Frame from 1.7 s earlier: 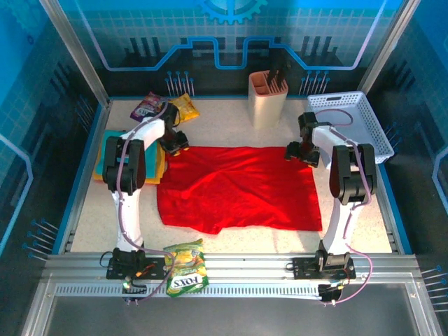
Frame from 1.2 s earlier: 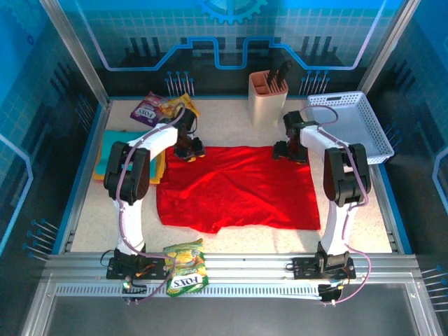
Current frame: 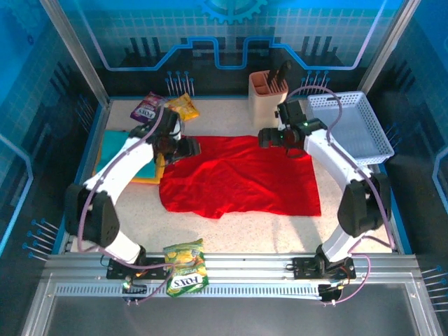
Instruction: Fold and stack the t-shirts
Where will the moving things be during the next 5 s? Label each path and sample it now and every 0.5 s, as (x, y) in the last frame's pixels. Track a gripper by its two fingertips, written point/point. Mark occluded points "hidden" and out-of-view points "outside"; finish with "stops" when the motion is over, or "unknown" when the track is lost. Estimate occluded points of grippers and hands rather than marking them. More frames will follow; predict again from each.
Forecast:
red t-shirt: (239, 175) (239, 175) (239, 175) (241, 174) (244, 172) (248, 170) stops
robot's left gripper: (184, 157)/(197, 153) (168, 217)/(177, 212) (171, 217)/(178, 212) (175, 207)/(178, 206) (184, 177)/(184, 177) (197, 151)/(205, 149) (188, 178)/(195, 175) (194, 175)/(198, 174) (198, 175)/(199, 175) (196, 174)/(197, 174) (199, 176)/(203, 175)
robot's right gripper: (265, 141)/(289, 141) (260, 173)/(283, 173) (259, 170)/(282, 171) (260, 170)/(282, 171) (260, 172)/(282, 173) stops

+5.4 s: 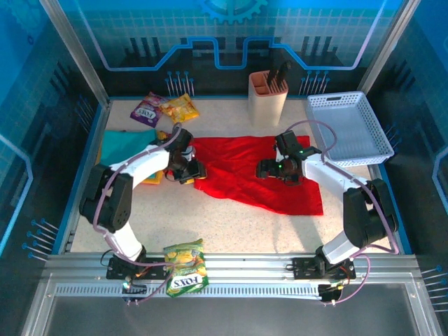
red t-shirt: (247, 171) (246, 171) (246, 172) (246, 172) (245, 173) (242, 175) (240, 177) (237, 180) (238, 178) (239, 174) (239, 167)
robot's left gripper: (194, 180)/(203, 177) (190, 191)/(198, 189) (195, 186)/(201, 186) (198, 187)/(199, 187) (193, 188)/(194, 188) (182, 205)/(182, 204) (174, 227)/(174, 226) (173, 232)/(173, 232) (175, 225)/(176, 225) (179, 186)/(179, 185) (175, 164)/(175, 163)
robot's right gripper: (261, 174)/(282, 176) (260, 174)/(281, 176) (260, 174)/(281, 177) (261, 174)/(282, 177) (266, 176)/(287, 180) (302, 193)/(319, 205) (312, 207)/(323, 219) (311, 207)/(319, 216) (316, 213)/(316, 213) (315, 195)/(315, 195) (314, 181)/(314, 181)

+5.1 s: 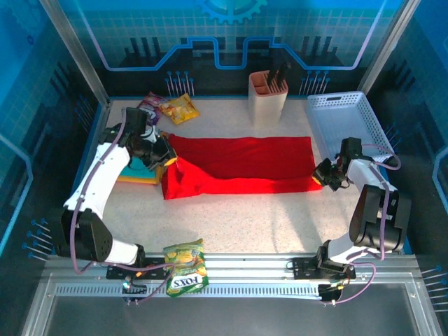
robot's left gripper: (175, 159)/(175, 159) (176, 150)/(177, 150) (178, 147)/(179, 147) (178, 145)/(179, 145) (179, 141)/(179, 141) (179, 140)/(179, 140) (174, 145)/(184, 138) (178, 172)/(185, 167) (182, 174)/(187, 169) (185, 174)/(188, 170) (194, 154)/(194, 154)
robot's right gripper: (314, 178)/(314, 178) (314, 170)/(314, 170) (311, 166)/(311, 166) (311, 166)/(311, 166) (303, 156)/(313, 167) (300, 157)/(310, 169) (296, 163)/(307, 174) (294, 166)/(304, 177) stops

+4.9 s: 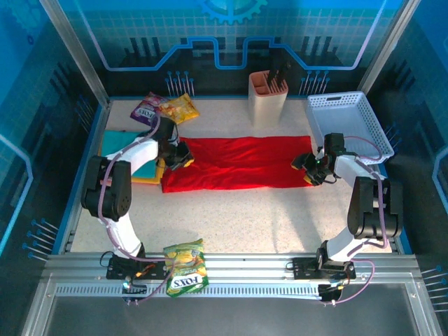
red t-shirt: (239, 163) (239, 163) (239, 163) (239, 163) (239, 164) (239, 164) (238, 167) (233, 180) stops
robot's left gripper: (192, 162)/(192, 162) (205, 145)/(205, 145) (212, 139)/(214, 139) (203, 151)/(213, 147) (197, 169)/(209, 165) (197, 172)/(209, 168) (205, 158)/(215, 155) (218, 147)/(228, 144) (207, 132)/(220, 130) (176, 168)/(192, 165) (171, 194)/(188, 190)
robot's right gripper: (294, 167)/(304, 177) (294, 167)/(304, 177) (293, 168)/(303, 178) (289, 163)/(302, 172) (279, 147)/(292, 153) (276, 150)/(289, 156) (261, 180)/(276, 184) (226, 218)/(242, 220) (225, 168)/(243, 167) (221, 152)/(237, 148) (220, 143)/(234, 141)

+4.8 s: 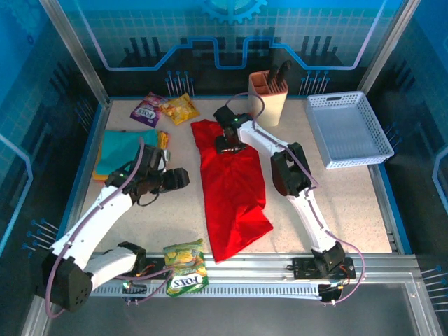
red t-shirt: (232, 182) (235, 175) (236, 174) (236, 175) (236, 175) (236, 175) (236, 175) (235, 175) (232, 177) (229, 165) (229, 157)
robot's left gripper: (170, 184)/(186, 179) (177, 196)/(193, 192) (193, 214)/(206, 210) (205, 230)/(216, 225) (209, 241)/(218, 237) (210, 242)/(218, 239) (212, 241)/(218, 239) (216, 239)/(219, 238) (209, 236)/(209, 236) (204, 218)/(205, 217) (206, 183)/(206, 182)
robot's right gripper: (222, 151)/(236, 148) (225, 132)/(240, 135) (220, 129)/(236, 133) (230, 135)/(253, 136) (265, 186)/(279, 188) (276, 216)/(287, 219) (270, 228)/(280, 231) (272, 229)/(273, 230) (270, 235)/(270, 235) (267, 206)/(267, 206) (259, 173)/(259, 173)

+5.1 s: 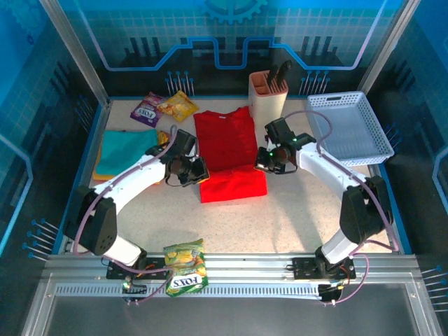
red t-shirt: (229, 156) (228, 152) (228, 152) (228, 151) (228, 151) (228, 151) (228, 152) (228, 152) (228, 156) (228, 166) (229, 177)
robot's left gripper: (206, 178)/(207, 178) (205, 161)/(206, 161) (204, 158)/(205, 157) (192, 149)/(201, 143) (195, 184)/(203, 179) (201, 196)/(208, 192) (200, 194)/(206, 191) (200, 194)/(204, 192) (204, 190)/(205, 190) (202, 197)/(202, 197) (201, 219)/(202, 218)
robot's right gripper: (258, 168)/(258, 168) (252, 151)/(252, 151) (250, 151)/(250, 151) (245, 142)/(260, 148) (258, 168)/(271, 173) (257, 180)/(267, 183) (255, 183)/(265, 186) (259, 185)/(262, 186) (258, 184)/(258, 184) (260, 190)/(260, 190) (267, 208)/(267, 208)

